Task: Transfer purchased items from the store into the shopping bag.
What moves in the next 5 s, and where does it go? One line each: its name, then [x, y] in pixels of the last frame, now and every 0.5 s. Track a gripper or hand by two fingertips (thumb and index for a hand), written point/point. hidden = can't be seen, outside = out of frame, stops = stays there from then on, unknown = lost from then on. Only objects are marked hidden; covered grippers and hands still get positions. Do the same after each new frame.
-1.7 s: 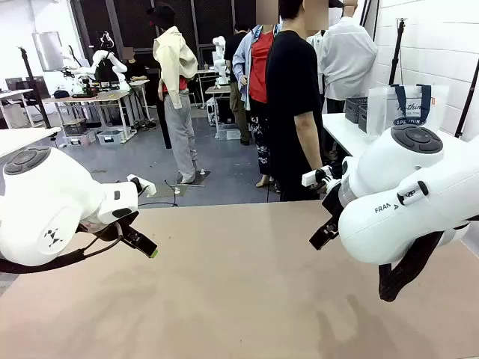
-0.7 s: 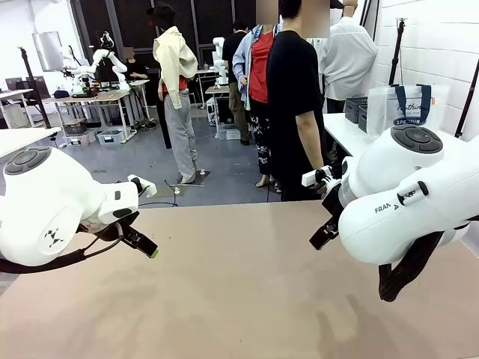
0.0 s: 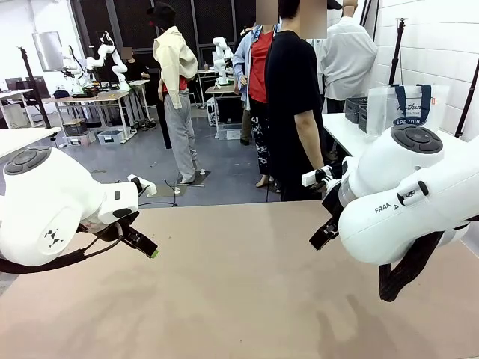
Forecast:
translucent shopping bag with navy handles: [406, 114] [406, 114] [406, 114] [400, 114] [383, 113] [363, 113] [319, 133] [270, 172] [247, 198] [236, 211] [232, 216]
hand on the left: [328, 187]/[325, 196] [354, 140]/[353, 145] [370, 110]/[372, 114] [368, 104]/[370, 108] [349, 99]/[352, 102] [319, 100]/[321, 104] [285, 111]/[288, 117] [257, 132]/[255, 141] [241, 150]/[237, 162] [229, 165]/[225, 176] [223, 173]/[219, 185]
hand on the right: outside outside outside outside [343, 121]/[343, 134] [334, 120]/[338, 133] outside [281, 193]/[284, 210] [275, 196]/[279, 216] [266, 202]/[271, 225] [274, 202]/[279, 223]

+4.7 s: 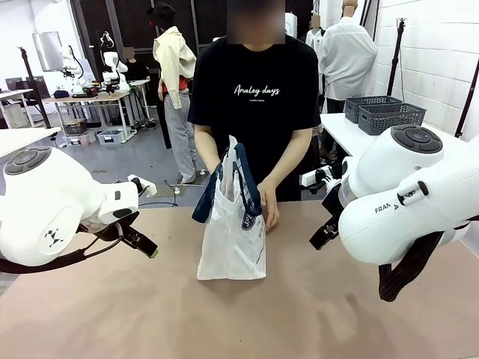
dark gray plastic basket: [391, 119] [391, 119] [391, 119] [391, 119] [391, 119] [391, 119] [391, 119] [391, 119] [391, 118] [390, 116] [388, 104]
hand on the left: [224, 171]/[220, 182] [223, 175]/[219, 186] [222, 179]/[218, 191] [222, 182]/[218, 194] outside [308, 194]/[305, 203] [333, 168]/[331, 176] [359, 141]/[357, 148] [379, 119]/[379, 126] [377, 118]/[383, 126] [378, 108]/[386, 116]
hand on the right: [263, 204]/[268, 228] [281, 201]/[286, 219] [299, 197]/[303, 210] [311, 193]/[315, 201] [304, 81]/[309, 76] outside outside outside outside outside [362, 106]/[362, 108]
robot's left gripper: [154, 256]/[130, 241] [157, 257]/[134, 242] [168, 224]/[146, 215] [173, 175]/[150, 169] [176, 173]/[153, 167] [191, 163]/[167, 161] [212, 151]/[186, 153] [219, 150]/[194, 152] [229, 156]/[203, 158] [229, 165]/[204, 166] [223, 174]/[198, 175]
robot's right gripper: [339, 229]/[314, 247] [336, 231]/[311, 248] [329, 209]/[303, 221] [327, 156]/[300, 164] [324, 147]/[298, 155] [307, 148]/[279, 153] [283, 139]/[253, 141] [275, 138]/[245, 139] [268, 149]/[237, 147] [260, 156]/[229, 152] [257, 165]/[226, 160]

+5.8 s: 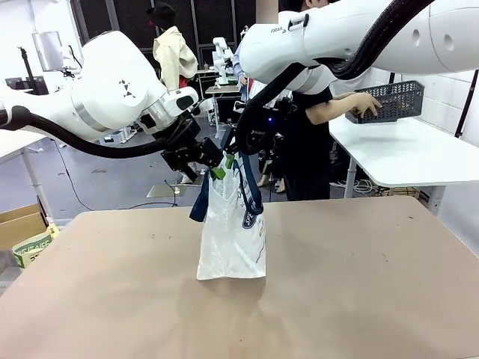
translucent shopping bag with navy handles: [231, 216] [231, 215] [233, 211] [237, 210] [242, 212] [245, 210] [243, 206] [237, 208] [232, 211] [234, 215] [234, 215]
dark gray plastic basket: [386, 100] [391, 115] [392, 132] [383, 153] [375, 180] [372, 205] [376, 221] [381, 229] stops
brown spiral notebook: hidden hidden hidden hidden hidden [365, 196] [370, 213] [375, 220] [376, 221] [377, 221] [358, 187]
roll of clear tape: hidden hidden hidden hidden hidden hidden [356, 225] [360, 234] stops
hand on the left: [371, 105]/[377, 115] [372, 115]/[379, 126] [361, 126]/[366, 141] [342, 136]/[346, 154] [330, 152]/[331, 172] [324, 169]/[323, 192] [324, 181]/[323, 207] [327, 188]/[324, 212] [336, 194]/[330, 212] [359, 206]/[349, 217] [339, 174]/[334, 183]
hand on the right: [352, 95]/[359, 97] [345, 105]/[353, 105] outside [341, 126]/[352, 132] [342, 146]/[354, 156] [342, 164]/[355, 175] [343, 176]/[359, 187] [347, 180]/[363, 192] [353, 172]/[363, 187] [362, 159]/[362, 175] [373, 185]/[380, 196]
robot's left gripper: [222, 179]/[197, 180] [219, 181]/[204, 182] [212, 181]/[208, 181] [204, 181]/[203, 182] [193, 188]/[193, 188] [195, 188]/[194, 188] [196, 187]/[196, 187] [185, 182]/[184, 182] [176, 190]/[176, 190] [180, 197]/[179, 196] [180, 196]/[179, 196]
robot's right gripper: [259, 173]/[228, 168] [252, 177]/[234, 174] [249, 176]/[247, 176] [270, 174]/[270, 174] [289, 177]/[289, 177] [297, 173]/[297, 173] [296, 172]/[295, 173] [288, 177]/[288, 177] [292, 190]/[292, 190] stops

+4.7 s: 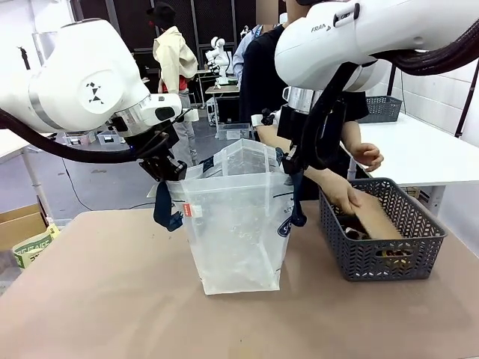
brown spiral notebook: [376, 217] [347, 168] [327, 165] [327, 179] [289, 156] [250, 133] [229, 130] [232, 157] [234, 186] [234, 214] [234, 243]
roll of clear tape: [362, 236] [362, 236] [362, 236] [380, 221] hidden hidden hidden hidden hidden hidden [238, 102]
yellow utility knife: hidden [364, 224] hidden [380, 219] hidden hidden hidden hidden hidden hidden [241, 98]
hand on the left: [360, 204]/[352, 214] [325, 154]/[322, 162] [308, 150]/[305, 160] [311, 158]/[307, 168] [275, 135]/[267, 145] [240, 112]/[228, 122] [219, 109]/[204, 118] [219, 134]/[204, 142] [221, 136]/[207, 145] [223, 122]/[213, 134] [225, 108]/[218, 123]
hand on the right: [364, 155]/[367, 170] [378, 205]/[388, 213] [351, 229]/[369, 239] [364, 219]/[378, 236] outside outside outside outside outside outside [235, 95]/[232, 114]

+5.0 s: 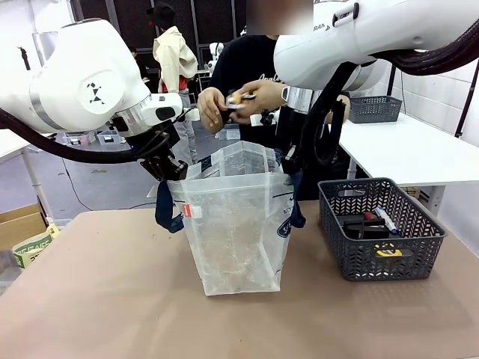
roll of clear tape: [238, 102] [235, 169] [234, 265] stops
black-handled scissors: [357, 229] [357, 229] [357, 229] [357, 229] [357, 229] hidden hidden [368, 217] hidden hidden [216, 148]
black stapler: [367, 232] [367, 232] [367, 232] [367, 232] [367, 232] [367, 232] [367, 232] [366, 231] [361, 201] [319, 169] [255, 150]
yellow glue stick: [389, 253] [389, 253] [389, 253] [389, 253] [389, 253] [389, 253] hidden hidden [368, 175] [331, 164] [268, 145]
hand on the left: [225, 108]/[218, 123] [222, 115]/[218, 129] [226, 129]/[223, 138] [269, 142]/[265, 149] [346, 200]/[337, 218] [369, 235]/[358, 242] [368, 222]/[358, 234] [368, 210]/[358, 225] outside outside [223, 138]/[207, 160]
hand on the right: [235, 95]/[232, 114] [218, 154]/[230, 173] [207, 165]/[225, 185] outside [376, 227]/[385, 239] [376, 236]/[388, 251] [373, 231]/[388, 245] [370, 226]/[387, 239] [360, 193]/[376, 207] [319, 160]/[332, 178] [260, 138]/[270, 162]

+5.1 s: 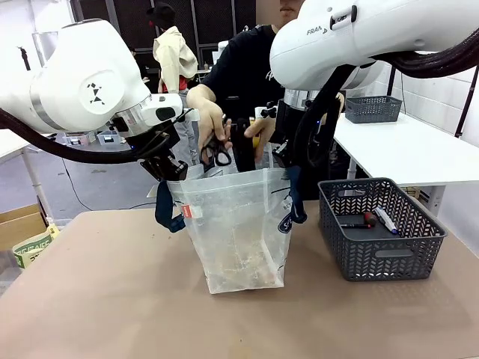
black-handled scissors: [216, 148] [215, 207] [228, 260] stops
black stapler: [242, 146] [245, 241] [245, 251] stops
white marker with blue cap: [386, 220] [386, 220] [386, 220] [385, 225] [384, 229] [386, 230] [383, 224] [379, 218] hidden hidden [246, 126]
red and gray marker: [369, 218] [369, 218] [369, 218] [367, 219] [364, 220] [367, 219] [366, 218] hidden hidden hidden [235, 125]
black pen with red tip: [356, 226] [356, 226] [356, 226] [357, 228] [359, 229] [372, 233] hidden hidden hidden [223, 109] [210, 146]
white marker with black cap: [383, 219] [383, 219] [383, 219] [383, 225] [383, 231] [385, 233] hidden hidden hidden [236, 120] [219, 155]
hand on the left: [223, 138]/[207, 160] [231, 166]/[209, 177] [238, 101]/[228, 112] [292, 159]/[282, 167] [346, 217]/[337, 222] [372, 236]/[368, 244] [383, 242]/[381, 252] [359, 218]/[351, 227] [298, 164]/[289, 171] [237, 111]/[227, 115] [222, 142]/[211, 156]
hand on the right: [248, 134]/[257, 159] [237, 159]/[251, 171] [278, 94]/[281, 105] [322, 153]/[328, 165] [366, 212]/[376, 224] [375, 222]/[385, 230] [368, 219]/[378, 226] [362, 212]/[372, 223] outside outside [230, 117]/[240, 137]

